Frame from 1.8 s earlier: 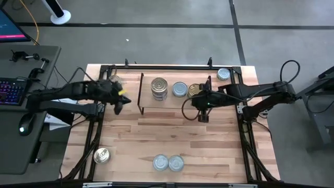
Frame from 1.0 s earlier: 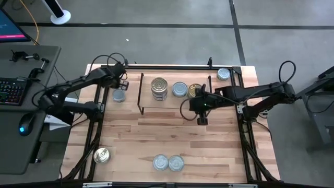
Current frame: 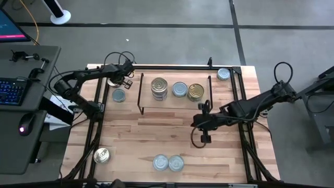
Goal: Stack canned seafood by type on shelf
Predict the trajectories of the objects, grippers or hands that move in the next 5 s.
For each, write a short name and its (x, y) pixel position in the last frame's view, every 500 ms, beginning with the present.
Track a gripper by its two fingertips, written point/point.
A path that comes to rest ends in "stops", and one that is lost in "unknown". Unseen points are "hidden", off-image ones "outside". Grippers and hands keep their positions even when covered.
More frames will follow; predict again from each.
silver can with red and blue label: (115, 82) hidden hidden hidden hidden hidden hidden (131, 139) (131, 139) (135, 139) (140, 138)
robot's left gripper: (118, 82)/(118, 82) (132, 86)/(132, 86) (130, 97)/(130, 97) (130, 106)/(130, 106) (128, 109)/(128, 109) (124, 120)/(124, 120) (130, 141)/(130, 141) (148, 141)/(148, 141) (124, 137)/(124, 137) (120, 140)/(120, 140) (134, 146)/(134, 146)
robot's right gripper: (191, 126)/(191, 126) (191, 126)/(191, 126) (191, 127)/(191, 127) (191, 127)/(191, 127) (191, 127)/(191, 127) (191, 127)/(191, 127) (191, 128)/(191, 128) (183, 134)/(183, 134) (172, 147)/(172, 147) (172, 148)/(172, 148) (187, 153)/(187, 153)

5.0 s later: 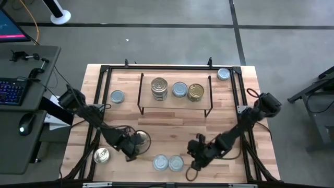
silver can with red and blue label: (140, 138) (147, 135) (147, 135) (147, 135) (149, 135) (152, 136) (167, 140) (172, 141) (168, 139) (166, 139) (165, 139)
robot's left gripper: (134, 146)/(134, 146) (147, 147)/(147, 147) (147, 136)/(147, 136) (167, 136)/(167, 136) (145, 138)/(145, 138) (146, 134)/(146, 134) (168, 144)/(168, 144) (167, 137)/(167, 137) (162, 134)/(162, 134) stops
robot's right gripper: (187, 153)/(187, 153) (190, 156)/(190, 156) (188, 153)/(188, 153) (188, 152)/(188, 152) (187, 151)/(187, 151) (187, 151)/(187, 151) (190, 153)/(190, 153) (185, 145)/(185, 145) (180, 139)/(180, 139) (178, 140)/(178, 140) (172, 142)/(172, 142)

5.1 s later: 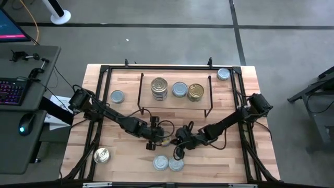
silver can with red and blue label: (164, 139) (164, 141) (163, 143) hidden hidden hidden (156, 91) (156, 86) (157, 79) stops
robot's left gripper: (161, 135)/(161, 135) (153, 133)/(153, 133) (142, 135)/(142, 135) (136, 142)/(136, 142) (134, 136)/(134, 136) (128, 123)/(128, 123) (128, 116)/(128, 116) (138, 124)/(138, 124) (139, 129)/(139, 129) stops
robot's right gripper: (170, 142)/(170, 142) (165, 142)/(165, 142) (168, 148)/(166, 141) (166, 146)/(157, 137) (166, 145)/(158, 137) (163, 142)/(159, 137) (157, 101)/(157, 94) (159, 84)/(159, 78) stops

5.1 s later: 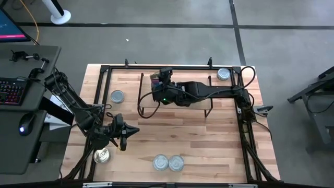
silver pull-tab can with blue label: (102, 156) (102, 156) (102, 156) (102, 156) (102, 156) (102, 156) (102, 156) hidden hidden hidden (142, 141)
robot's left gripper: (139, 130)/(139, 130) (139, 130)/(139, 130) (139, 130)/(139, 130) (134, 121)/(134, 121) (134, 119)/(134, 119) (134, 127)/(134, 127) (128, 153)/(128, 153) (107, 161)/(107, 161) (102, 155)/(102, 155) (104, 155)/(104, 155) (136, 146)/(136, 146)
robot's right gripper: (159, 83)/(158, 75) (159, 85)/(158, 75) (157, 89)/(156, 78) (157, 92)/(156, 80) (152, 100)/(152, 87) (148, 122)/(150, 108) (170, 136)/(170, 132) (186, 163)/(186, 163) (192, 171)/(192, 171) (190, 167)/(190, 167) (188, 163)/(188, 163)

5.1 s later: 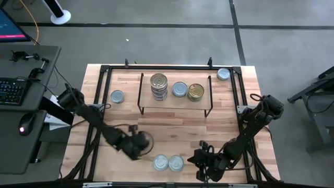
silver pull-tab can with blue label: (142, 141) (156, 141) (159, 141) (159, 141) (157, 142) (158, 140) (165, 128) (170, 122) hidden hidden hidden
robot's left gripper: (143, 143)/(143, 143) (162, 140)/(162, 140) (157, 141)/(157, 141) (156, 143)/(156, 143) (155, 145)/(155, 145) (153, 143)/(153, 143) (147, 144)/(147, 144) (139, 142)/(139, 142) (137, 142)/(137, 142) (138, 142)/(138, 142) (140, 142)/(140, 142)
robot's right gripper: (187, 161)/(187, 161) (179, 150)/(179, 150) (172, 143)/(172, 143) (168, 144)/(168, 144) (163, 140)/(163, 140) (159, 147)/(159, 147) (161, 149)/(161, 149) (175, 144)/(175, 144) (171, 135)/(172, 134) (165, 128)/(174, 123) (168, 123)/(177, 117)

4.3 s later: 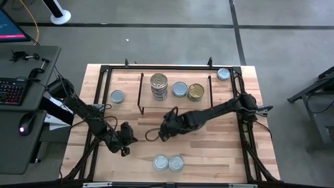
silver pull-tab can with blue label: hidden hidden hidden hidden hidden (160, 130) (153, 102) (157, 76) stops
robot's right gripper: (165, 132)/(172, 127) (168, 126)/(177, 120) (167, 122)/(177, 116) (166, 125)/(175, 119) (169, 124)/(174, 120) (160, 142)/(161, 135) (157, 101)/(158, 94) (162, 79)/(161, 72) (160, 81)/(159, 74) (158, 86)/(157, 78) (158, 89)/(156, 78)

